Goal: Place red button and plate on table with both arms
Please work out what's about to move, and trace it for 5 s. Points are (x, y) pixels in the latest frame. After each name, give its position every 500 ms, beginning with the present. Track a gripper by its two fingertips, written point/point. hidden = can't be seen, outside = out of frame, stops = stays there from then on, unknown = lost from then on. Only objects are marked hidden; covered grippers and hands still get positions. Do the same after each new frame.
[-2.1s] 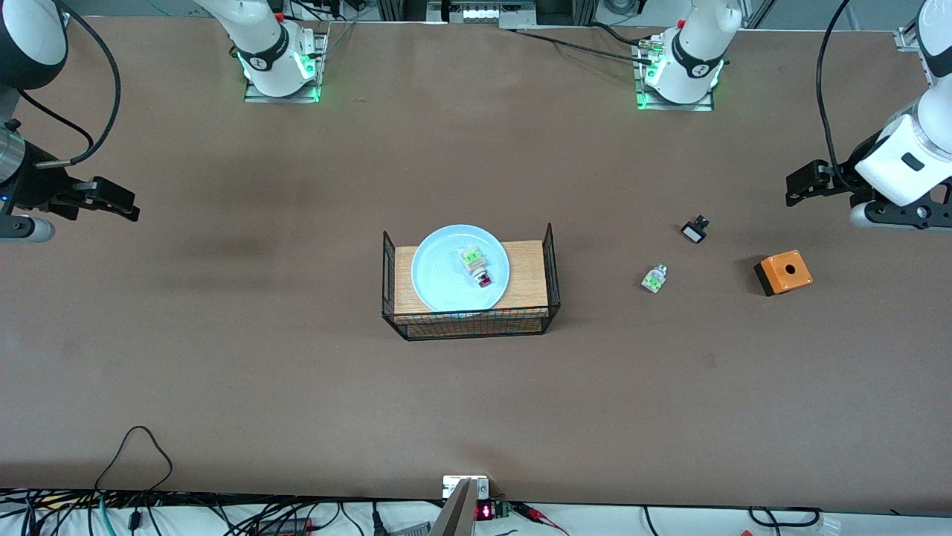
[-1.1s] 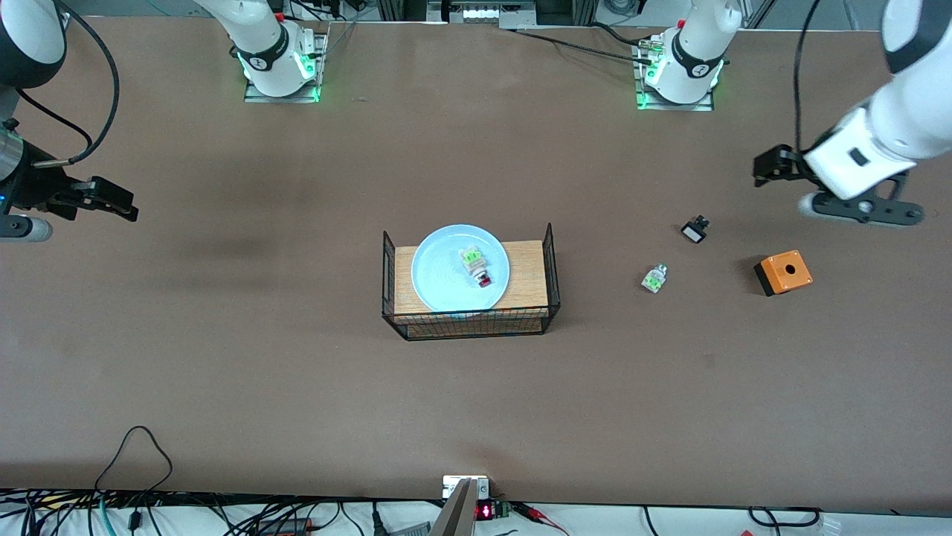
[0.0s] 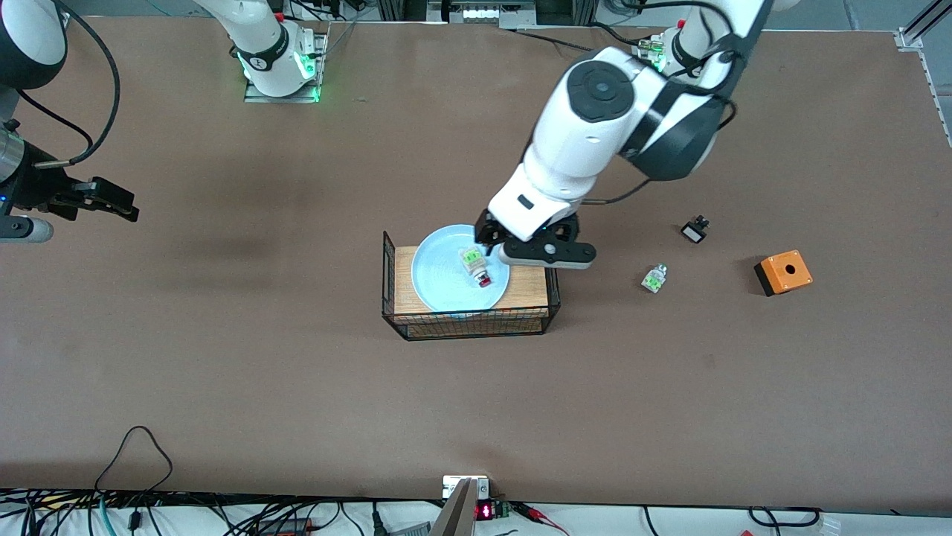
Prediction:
red button with green-white body: (476, 266) (476, 266) (476, 266) (478, 266) (478, 268) (515, 256) hidden hidden hidden (705, 310) (705, 310)
robot's left gripper: (489, 250)/(540, 254) (451, 255)/(493, 237) (451, 260)/(490, 240) (462, 265)/(485, 253) (461, 266)/(478, 257) (508, 248)/(529, 241) (629, 261)/(654, 263) (712, 276)/(734, 284) (707, 294)/(725, 302) (700, 303)/(716, 311) (695, 300)/(725, 316)
robot's right gripper: (77, 215)/(134, 217) (79, 215)/(135, 217) (84, 217)/(140, 218) (85, 217)/(141, 218) (89, 219)/(145, 220) (129, 210)/(177, 217) (278, 177)/(325, 195) (371, 201)/(412, 223) (398, 216)/(431, 246) (409, 231)/(436, 264) (412, 236)/(437, 268)

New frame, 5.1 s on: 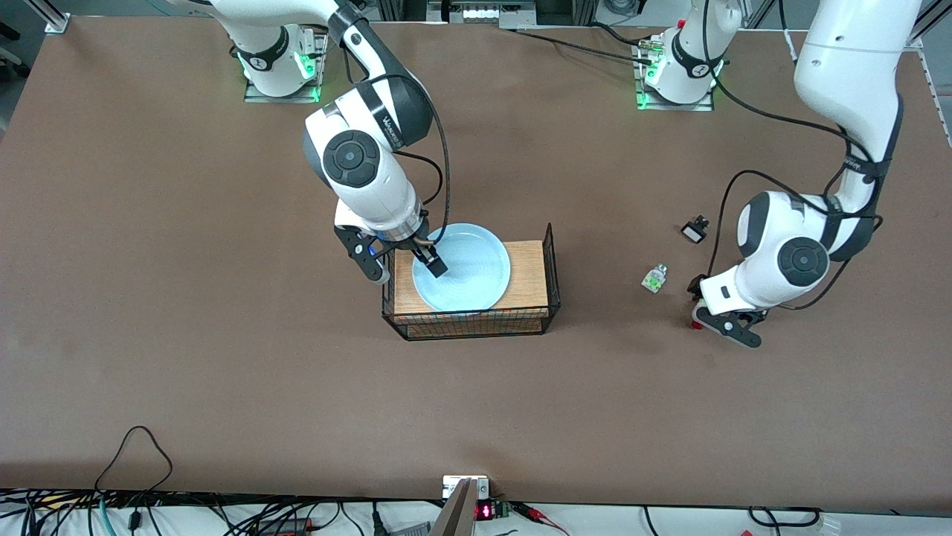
light blue plate: (461, 270) (461, 270) (465, 270) (469, 270) (474, 270) (477, 270) (478, 272) (474, 274) (450, 268) (367, 266) (284, 264)
robot's left gripper: (696, 297)/(730, 315) (729, 265)/(774, 287) (767, 219)/(827, 227) (797, 207)/(857, 207) (793, 201)/(852, 201) stops
robot's right gripper: (412, 236)/(437, 268) (414, 240)/(438, 271) (418, 243)/(438, 269) (424, 247)/(440, 267) (428, 252)/(436, 263) (435, 253)/(437, 255) (439, 250)/(441, 251) (436, 238)/(437, 239) (415, 232)/(416, 233) (328, 239)/(329, 240) (214, 258)/(216, 259)

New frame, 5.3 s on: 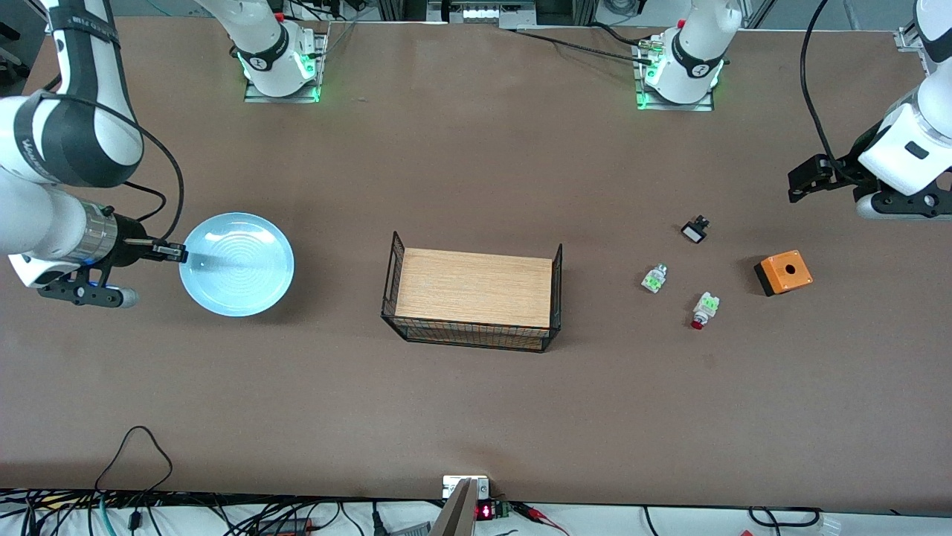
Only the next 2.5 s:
light blue plate: (236, 264) (249, 267) (258, 262) stops
robot's right gripper: (182, 257)/(184, 257) (201, 266)/(203, 266) (206, 258)/(216, 258) (164, 246)/(205, 248) (121, 230)/(174, 230) (57, 210)/(114, 217)

